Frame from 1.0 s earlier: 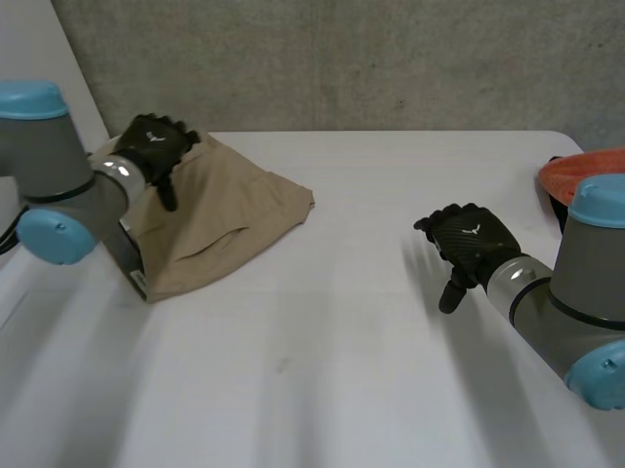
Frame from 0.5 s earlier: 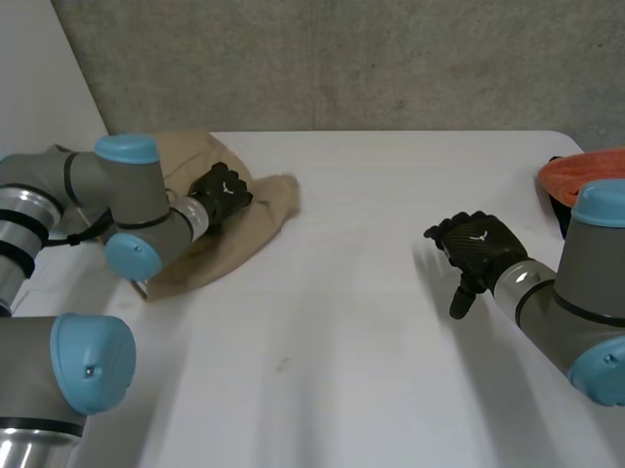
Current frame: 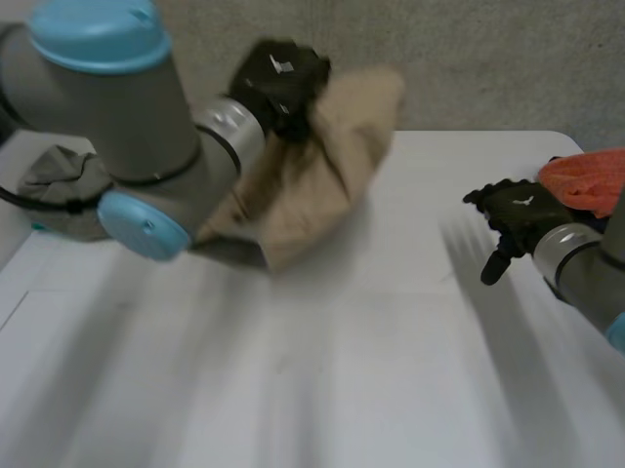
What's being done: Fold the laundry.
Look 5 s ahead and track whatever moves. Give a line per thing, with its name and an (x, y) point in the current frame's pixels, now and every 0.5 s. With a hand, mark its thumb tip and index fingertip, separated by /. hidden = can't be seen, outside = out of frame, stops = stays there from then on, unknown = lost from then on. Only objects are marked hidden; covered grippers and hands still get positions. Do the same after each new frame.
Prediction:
tan shorts: (288, 175) (332, 255) (324, 254) (363, 255) (391, 236) (394, 236) (372, 222) (370, 258) (360, 288) (347, 314) (354, 268)
left gloved robot hand: (305, 133)/(321, 86) (292, 206)/(326, 123) (255, 204)/(291, 133) (317, 226)/(346, 192) (286, 239)/(313, 167) (298, 316)/(314, 259) (276, 253)/(288, 215) (318, 330)/(337, 249) (292, 303)/(323, 222) (245, 241)/(288, 175) (244, 234)/(272, 187)
right gloved robot hand: (487, 280)/(466, 200) (493, 277)/(474, 194) (413, 265)/(396, 219) (405, 206)/(398, 173) (453, 161)/(444, 134) (447, 161)/(437, 130) (428, 147)/(418, 122) (439, 183)/(420, 113) (448, 257)/(432, 177) (454, 337)/(446, 258) (450, 249)/(442, 196)

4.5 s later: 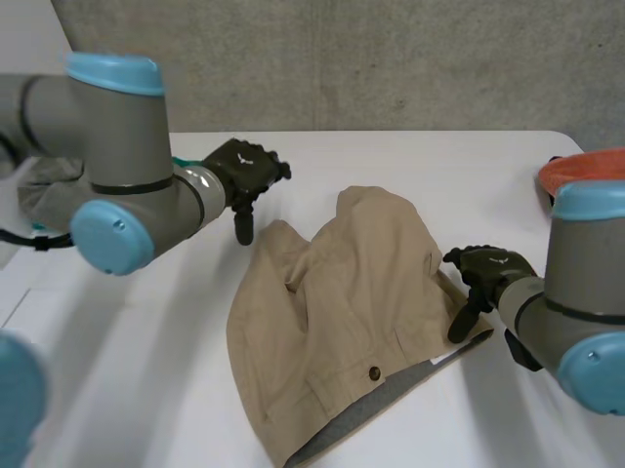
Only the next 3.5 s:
tan shorts: (347, 314) (354, 268) (361, 222) (357, 226) (352, 230) (321, 190) (299, 119) (278, 24)
left gloved robot hand: (245, 241)/(288, 175) (244, 234)/(272, 187) (243, 228)/(256, 198) (231, 239)/(244, 212) (219, 250)/(232, 225) (180, 128)/(189, 103) (164, 87)/(172, 63) outside
right gloved robot hand: (454, 337)/(446, 258) (450, 249)/(442, 196) (446, 161)/(438, 134) (433, 220)/(423, 195) (419, 279)/(407, 256) (459, 154)/(449, 132) (466, 103)/(458, 79) outside

